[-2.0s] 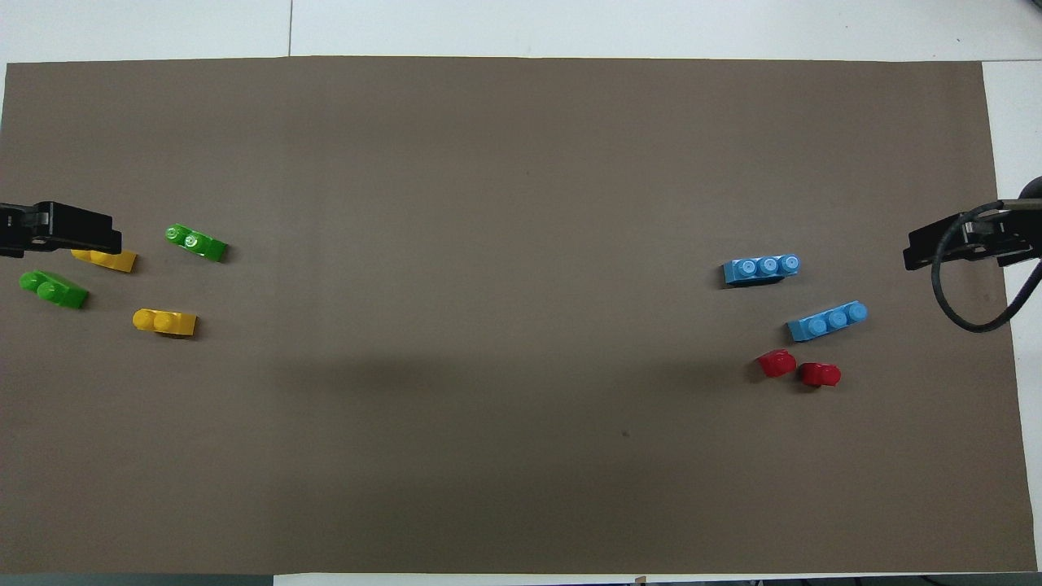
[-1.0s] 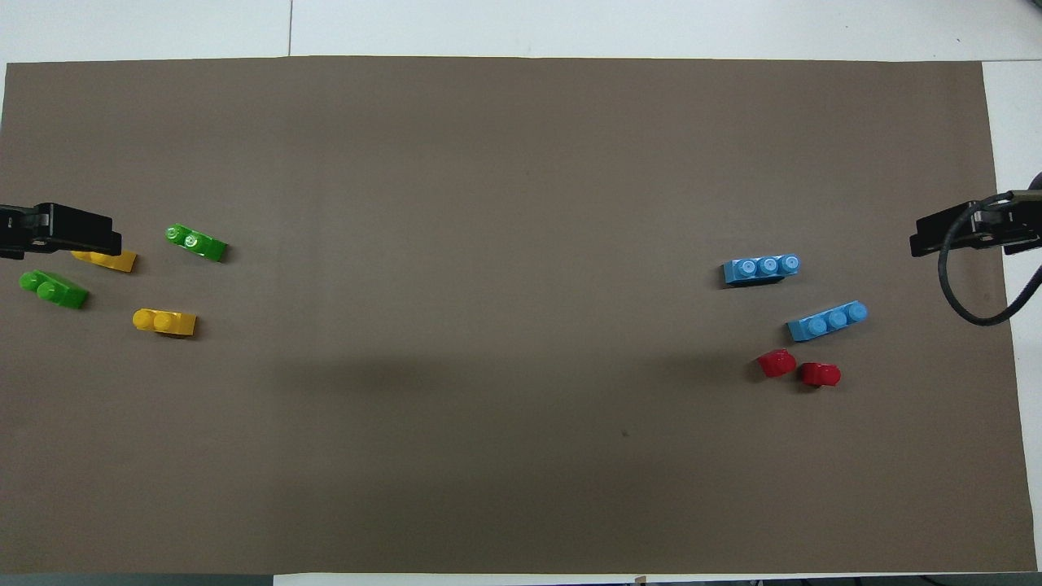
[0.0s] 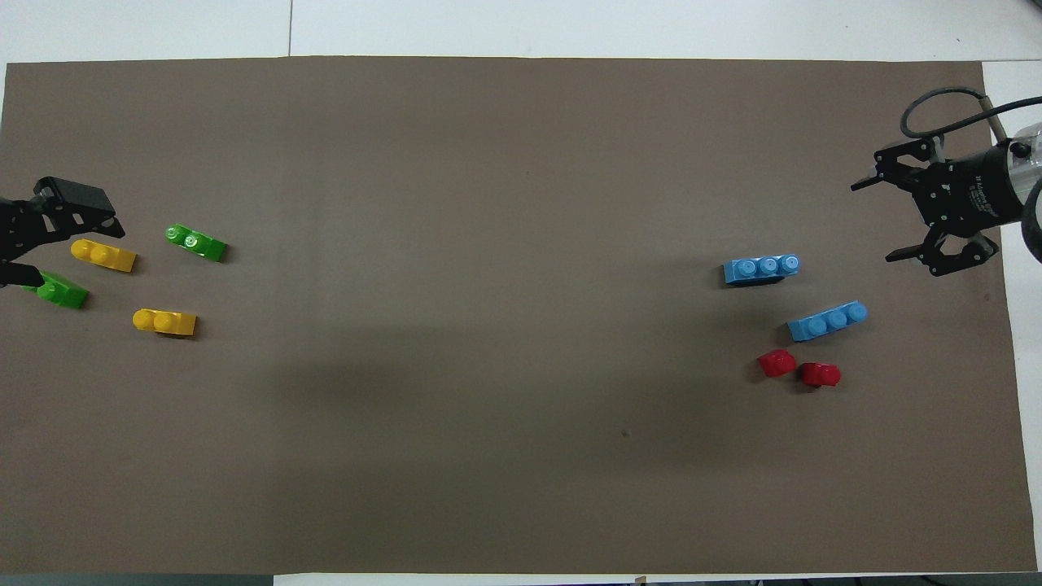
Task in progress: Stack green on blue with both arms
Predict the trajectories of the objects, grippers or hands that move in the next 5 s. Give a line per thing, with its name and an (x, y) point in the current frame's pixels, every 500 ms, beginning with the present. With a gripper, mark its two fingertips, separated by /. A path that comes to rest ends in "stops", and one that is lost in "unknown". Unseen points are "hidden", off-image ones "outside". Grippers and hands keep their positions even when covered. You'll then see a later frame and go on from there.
green toy brick: (197, 243) (197, 243) (197, 243) (197, 243) (197, 243) (197, 243) (196, 242) (191, 236) (186, 223) (219, 219) (299, 235)
blue toy brick: (760, 270) (760, 270) (760, 270) (760, 270) (760, 270) (760, 270) (760, 270) (760, 268) (731, 255) (615, 242) (514, 263)
robot's left gripper: (111, 227)/(35, 273) (125, 206)/(78, 266) (146, 196)/(115, 254) (170, 190)/(149, 246) (192, 205)/(172, 258) (196, 208)/(175, 261) (194, 218)/(180, 253) (189, 224)/(182, 242) (178, 207)/(169, 228) (207, 202)/(199, 226) (286, 219)/(281, 244)
robot's right gripper: (888, 252)/(856, 187) (856, 260)/(833, 198) (833, 269)/(819, 209) (816, 283)/(802, 225) (804, 288)/(789, 232) (796, 294)/(780, 239) (790, 295)/(777, 241) (777, 286)/(770, 254) (762, 256)/(757, 235) (626, 251)/(621, 229) (524, 279)/(521, 257)

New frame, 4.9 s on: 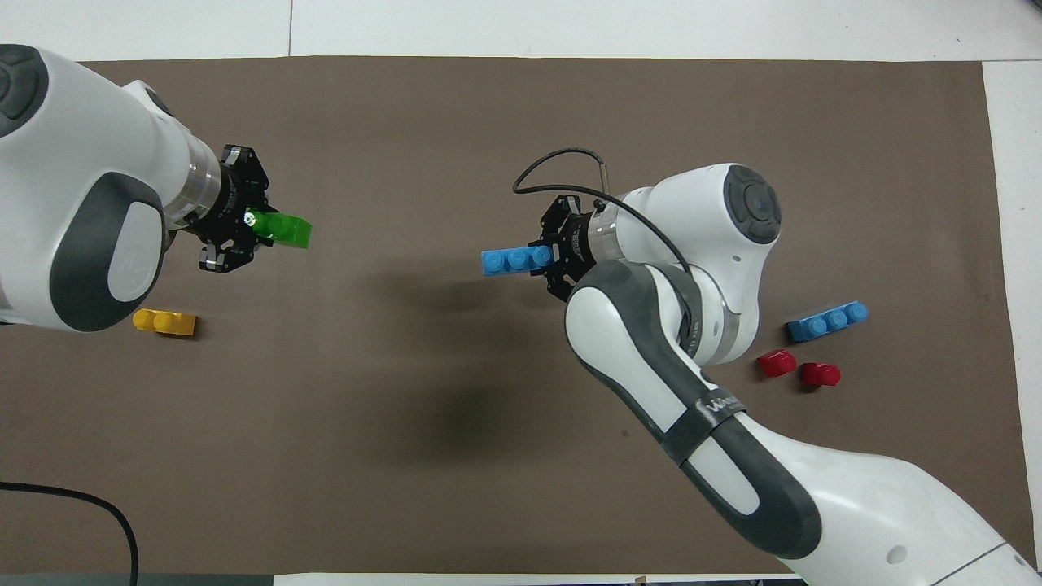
green toy brick: (277, 228) (354, 254) (424, 277) (451, 285) (465, 284) (475, 287) stops
blue toy brick: (518, 259) (505, 273) (495, 286) stops
robot's left gripper: (269, 213)/(263, 238) (329, 230)/(325, 256) (418, 264)/(416, 288) (444, 271)/(443, 295) (455, 269)/(456, 291) (466, 272)/(466, 294) (472, 274)/(473, 295) (468, 263)/(467, 298) (369, 193)/(359, 257) (253, 171)/(217, 229) (200, 175)/(134, 206)
robot's right gripper: (537, 269)/(535, 247) (516, 291)/(514, 270) (511, 296)/(510, 275) (512, 299)/(512, 279) (511, 299)/(511, 279) (511, 299)/(511, 279) (511, 299)/(511, 279) (511, 299)/(512, 278) (522, 307)/(523, 262) (610, 266)/(605, 205) (797, 279)/(749, 226)

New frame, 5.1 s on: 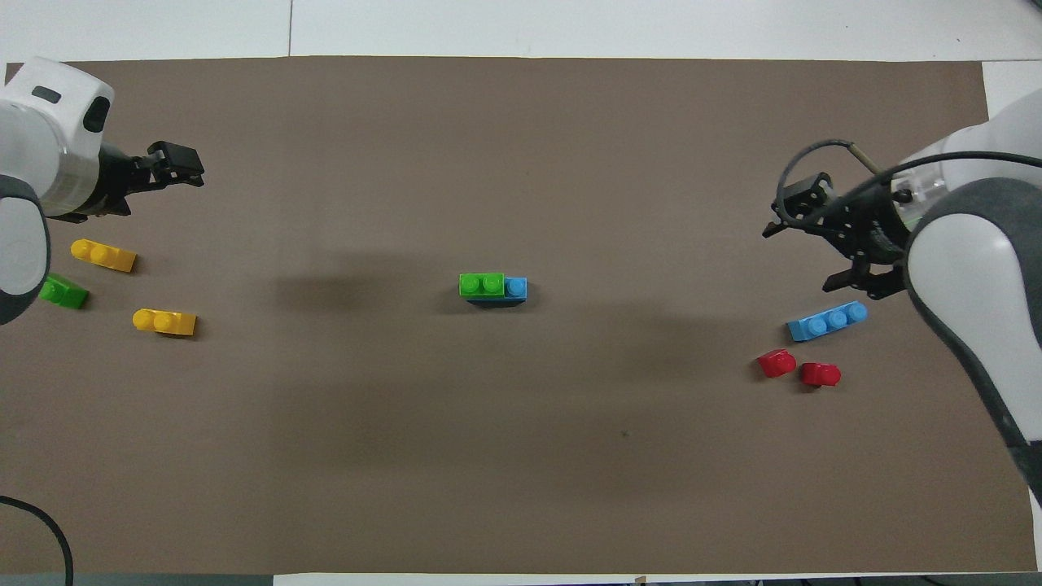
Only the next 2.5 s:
robot's left gripper: (192, 177)/(123, 203) (157, 199)/(74, 205) (144, 205)/(59, 212) (142, 203)/(55, 209) (140, 209)/(53, 215) (141, 212)/(53, 218)
robot's right gripper: (826, 281)/(770, 233) (961, 292)/(877, 289) (983, 258)/(895, 260) (972, 259)/(886, 256) (969, 262)/(884, 259) (968, 266)/(883, 263)

